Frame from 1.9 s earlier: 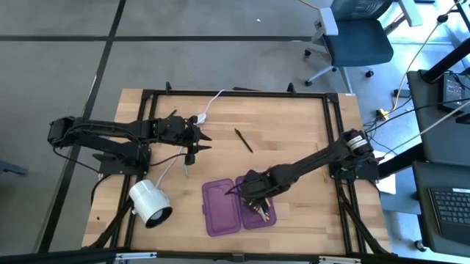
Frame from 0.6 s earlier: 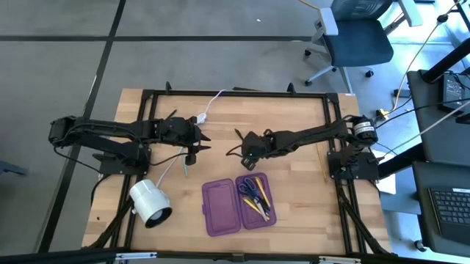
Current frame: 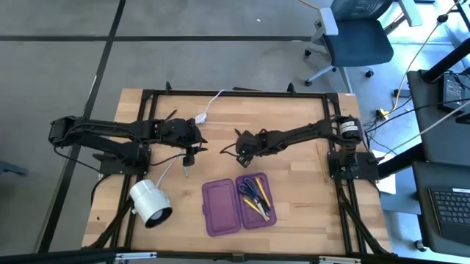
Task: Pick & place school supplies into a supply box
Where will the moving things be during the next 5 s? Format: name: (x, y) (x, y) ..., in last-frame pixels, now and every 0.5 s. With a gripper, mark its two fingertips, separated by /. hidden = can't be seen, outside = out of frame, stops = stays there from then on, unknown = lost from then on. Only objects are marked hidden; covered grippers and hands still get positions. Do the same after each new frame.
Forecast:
black pen: (244, 140) (244, 140) (243, 144) (241, 151) (244, 166) (256, 195) (257, 198) stops
robot's left gripper: (208, 143)/(208, 149) (208, 143)/(208, 149) (208, 143)/(208, 149) (207, 143)/(207, 149) (207, 144)/(206, 150) (207, 144)/(206, 150) (205, 144)/(204, 151) (199, 149)/(197, 155) (192, 154)/(189, 159) (187, 157)/(183, 162) (185, 159)/(181, 163)
robot's right gripper: (244, 152)/(251, 145) (247, 151)/(251, 146) (249, 149)/(251, 148) (251, 151)/(252, 149) (252, 178)/(253, 176) (260, 204)/(262, 203) (262, 207)/(263, 205) (260, 205)/(264, 201) (264, 189)/(268, 184) stops

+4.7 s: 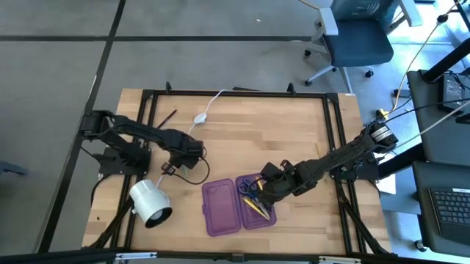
light blue pen: (184, 161) (184, 161) hidden hidden hidden (246, 195) (247, 199) stops
robot's left gripper: (185, 159)/(182, 163) (186, 160)/(183, 162) (201, 162)/(200, 162) (204, 161)/(204, 161) (224, 159)/(224, 160) (241, 185)/(241, 185) (249, 199)/(249, 199) (248, 198)/(248, 198) (249, 197)/(246, 199) (244, 177)/(241, 181) (234, 161)/(231, 166)
robot's right gripper: (264, 185)/(267, 181) (265, 185)/(269, 180) (271, 183)/(275, 178) (272, 182)/(276, 178) (287, 176)/(291, 171) (288, 175)/(292, 170) (287, 176)/(291, 171) (288, 183)/(293, 178) (284, 187)/(289, 183) (302, 176)/(307, 172) (311, 172)/(317, 171)

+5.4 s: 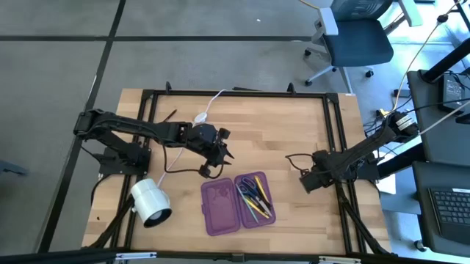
robot's right gripper: (320, 174)/(326, 174) (319, 174)/(325, 173) (319, 174)/(325, 172) (317, 173)/(322, 170) (315, 166)/(320, 163) (310, 159)/(315, 157) (311, 154)/(315, 151) (310, 146)/(314, 144) (310, 146)/(314, 143) (313, 146)/(317, 142) (314, 146)/(318, 142)

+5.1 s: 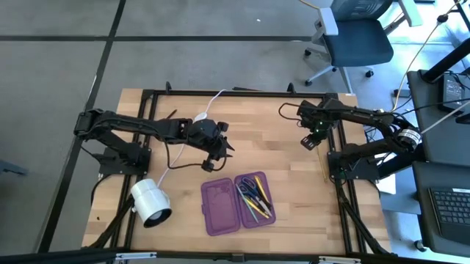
wooden pencil: (321, 163) (321, 163) (321, 163) (321, 163) (321, 162) (311, 167) (301, 172) (296, 174) (292, 173) (285, 174) (282, 175)
robot's right gripper: (315, 145)/(318, 141) (316, 148)/(319, 144) (318, 152)/(321, 149) (317, 156)/(320, 153) (316, 156)/(317, 155) (311, 160)/(313, 159) (297, 165)/(298, 164) (284, 166)/(286, 164) (284, 167)/(286, 165) (275, 165)/(277, 164) (269, 163)/(270, 161)

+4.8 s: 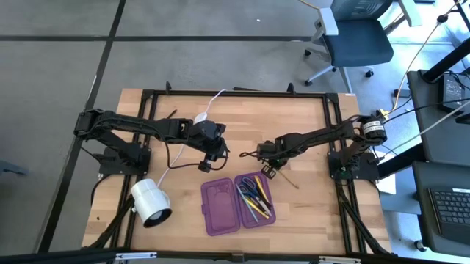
robot's left gripper: (229, 152)/(228, 157) (229, 152)/(228, 157) (230, 152)/(228, 157) (231, 151)/(230, 156) (232, 151)/(231, 156) (235, 150)/(233, 155) (235, 150)/(233, 155) (235, 150)/(234, 155) (237, 149)/(236, 154) stops
robot's right gripper: (273, 165)/(275, 163) (269, 166)/(270, 164) (275, 182)/(277, 180) (284, 196)/(287, 190) (290, 206)/(295, 192) (293, 196)/(300, 185) (291, 193)/(296, 182) (292, 193)/(297, 181) (291, 193)/(296, 182) (290, 190)/(295, 181) (291, 187)/(294, 181)

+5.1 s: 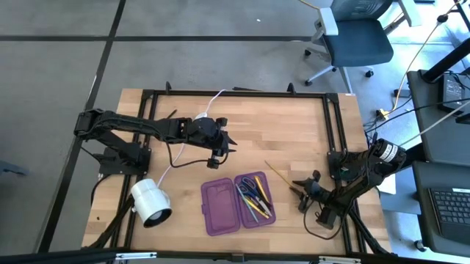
wooden pencil: (281, 176) (281, 176) (281, 176) (279, 177) (279, 177) (281, 177) (281, 177) (282, 180) (269, 188) (258, 193) (254, 195)
robot's left gripper: (237, 145)/(236, 150) (237, 145)/(236, 150) (237, 145)/(236, 150) (237, 145)/(236, 150) (237, 145)/(236, 150) (237, 145)/(236, 150) (237, 145)/(236, 150) (237, 145)/(236, 150) (236, 145)/(235, 150) (228, 149)/(227, 154) (228, 149)/(227, 153)
robot's right gripper: (291, 187)/(294, 181) (292, 186)/(294, 182) (292, 186)/(294, 182) (292, 184)/(293, 183) (292, 185)/(293, 184) (293, 184)/(294, 183) (293, 184)/(294, 183) (295, 182)/(296, 181) (282, 197)/(283, 195) (271, 202)/(272, 200) (265, 203)/(266, 201)

